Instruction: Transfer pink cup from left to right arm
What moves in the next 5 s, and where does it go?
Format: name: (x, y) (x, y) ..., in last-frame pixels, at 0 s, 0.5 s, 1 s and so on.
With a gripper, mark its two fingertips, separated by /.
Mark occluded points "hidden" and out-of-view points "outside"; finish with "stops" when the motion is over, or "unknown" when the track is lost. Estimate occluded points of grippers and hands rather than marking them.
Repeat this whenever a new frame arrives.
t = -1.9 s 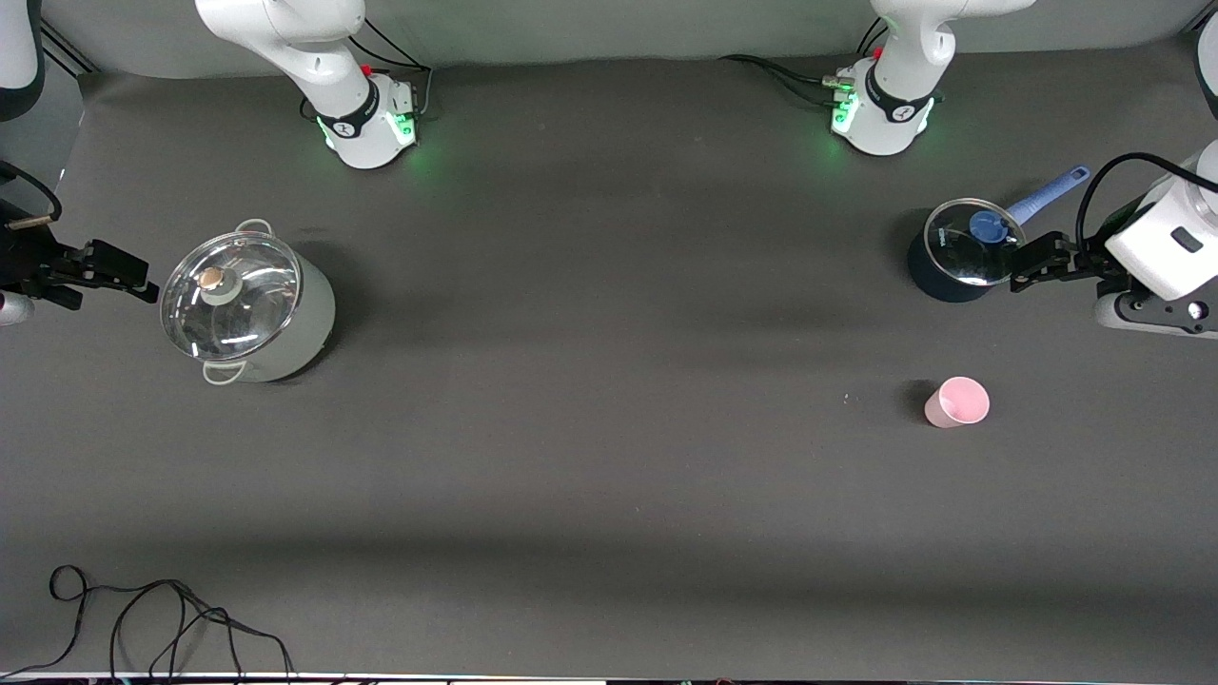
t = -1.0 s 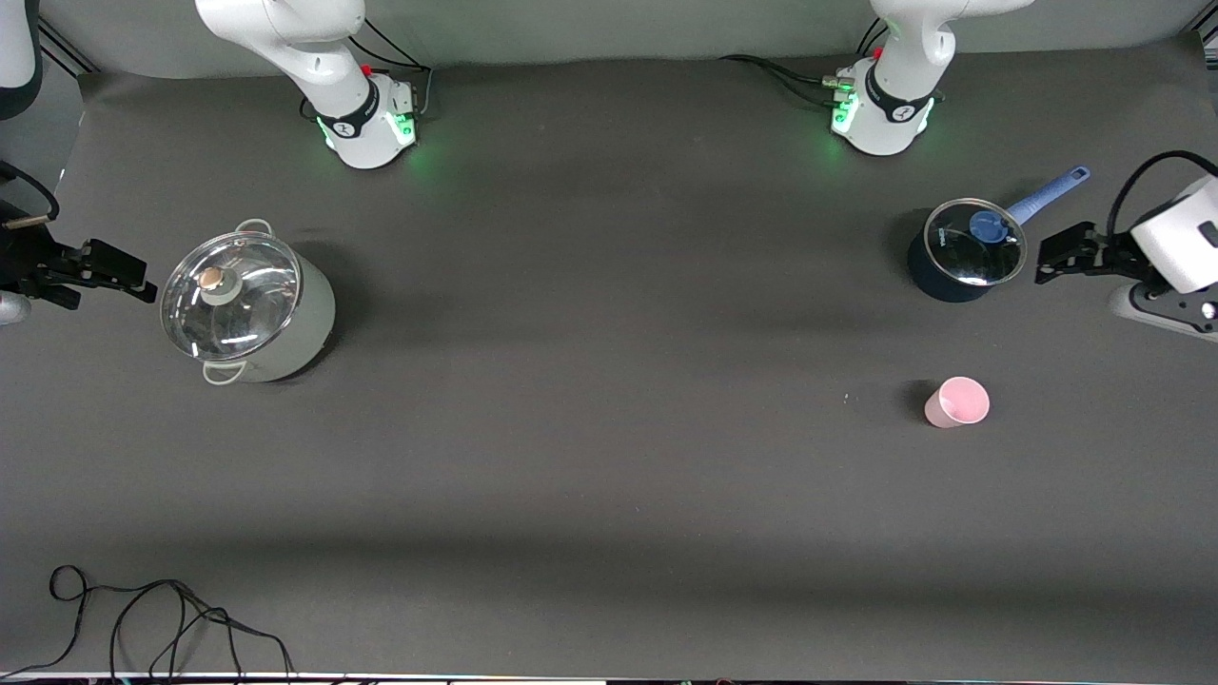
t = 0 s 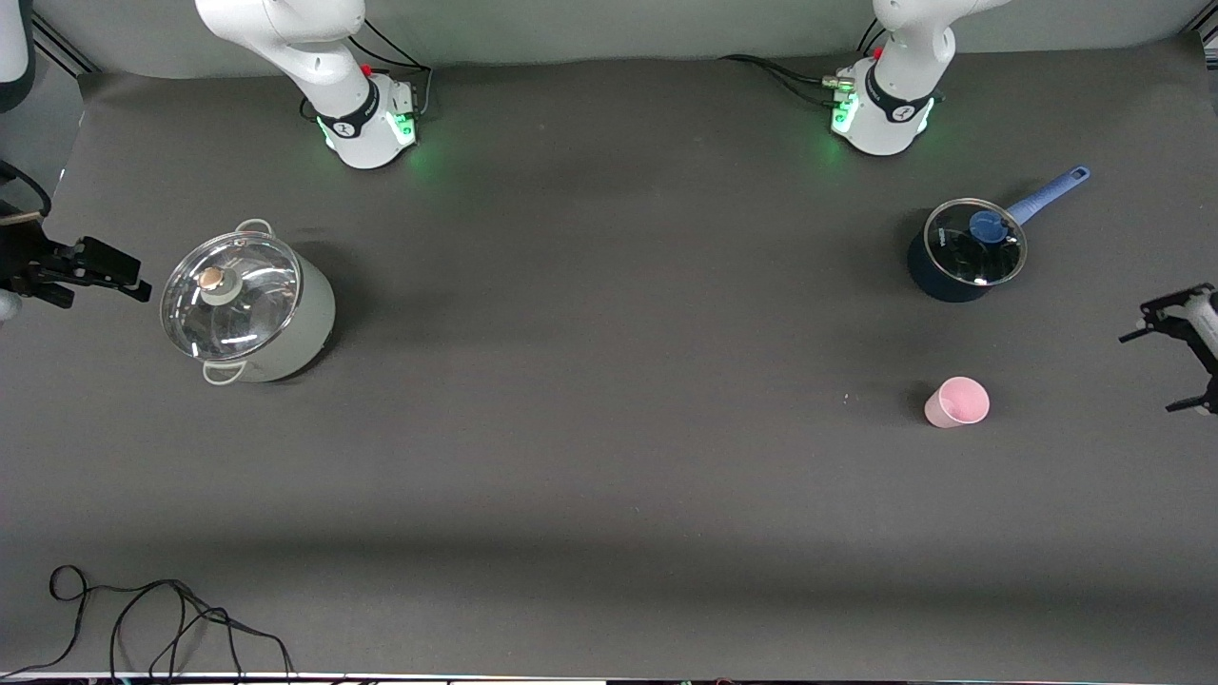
pink cup: (957, 401) (957, 401) (957, 401) (957, 401) (955, 401) (942, 403) (889, 420) (739, 463) (641, 478) (561, 451) (484, 410)
robot's left gripper: (1126, 343)/(1169, 406) (1111, 366)/(1139, 425) (1034, 370)/(1052, 422) (983, 371)/(1000, 420) (946, 377)/(961, 425) (918, 384)/(932, 432) (865, 406)/(873, 443) (703, 458)/(714, 498) (613, 473)/(630, 516) (503, 457)/(527, 503) (448, 412)/(475, 457)
robot's right gripper: (73, 301)/(144, 295) (59, 299)/(131, 294) (60, 298)/(133, 293) (59, 298)/(132, 292) (57, 298)/(130, 292) (57, 298)/(130, 292) (57, 298)/(130, 292) (57, 298)/(130, 292) (46, 295)/(120, 294) (52, 284)/(110, 309) (65, 283)/(102, 325)

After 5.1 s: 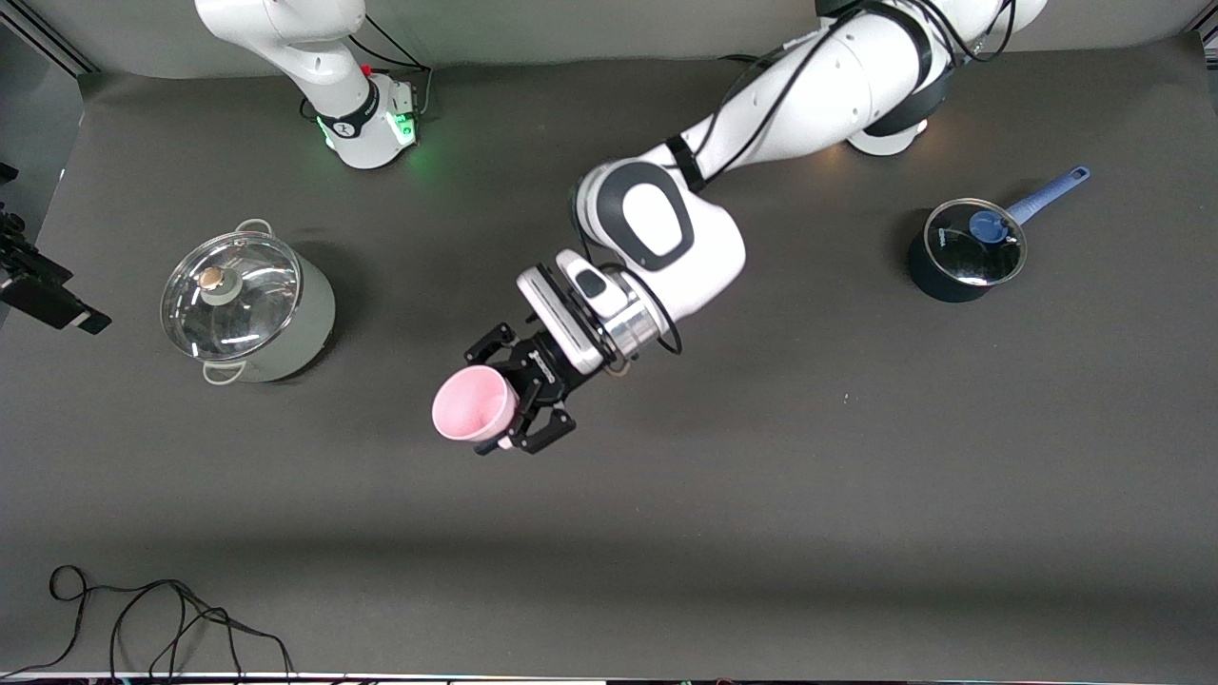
pink cup: (476, 405) (464, 388) (461, 384) (461, 384) (462, 386) (461, 381) (461, 381) (457, 377) (453, 373) (454, 389) (372, 424)
robot's left gripper: (445, 407)/(472, 453) (436, 394)/(463, 438) (432, 389)/(459, 434) (432, 389)/(459, 434) (432, 389)/(461, 435) (431, 385)/(462, 430) (430, 384)/(461, 430) (427, 380)/(457, 425) (424, 377)/(453, 422) (437, 384)/(479, 446) (466, 419)/(508, 483)
robot's right gripper: (68, 282)/(102, 326) (82, 279)/(113, 325) (178, 250)/(208, 295) (350, 273)/(380, 327) (417, 287)/(457, 339) (406, 307)/(443, 361) (409, 318)/(443, 369) (421, 337)/(435, 358) (430, 351)/(431, 352) (434, 355)/(435, 356) (362, 392)/(362, 394)

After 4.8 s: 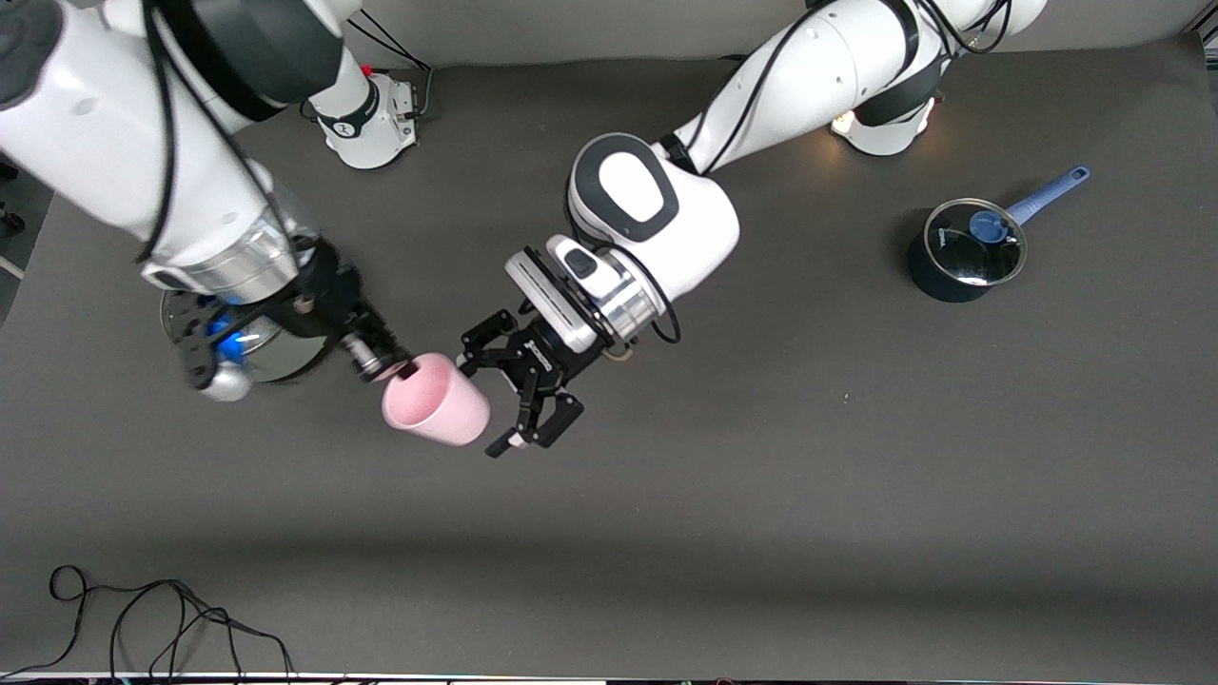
pink cup: (436, 401) (237, 470) (120, 431) (91, 423) (161, 457) (237, 492) (257, 496) stops
robot's left gripper: (443, 393)/(486, 455) (560, 472)/(595, 547) (737, 456)/(748, 533) (909, 383)/(905, 455) (1036, 314)/(1059, 387) (1103, 282)/(1168, 321) (1075, 294)/(1150, 295) (1004, 310)/(1084, 310) (1015, 304)/(1095, 311) (1017, 300)/(1096, 312) (1032, 298)/(1110, 313)
robot's right gripper: (409, 371)/(409, 372) (217, 436)/(217, 437) (54, 426)/(55, 427) (38, 405)/(39, 405) (121, 459)/(123, 459) (210, 496)/(211, 496) (226, 497)/(227, 497) (233, 492)/(234, 492) (212, 492)/(246, 491) (153, 467)/(210, 465) (60, 358)/(126, 358)

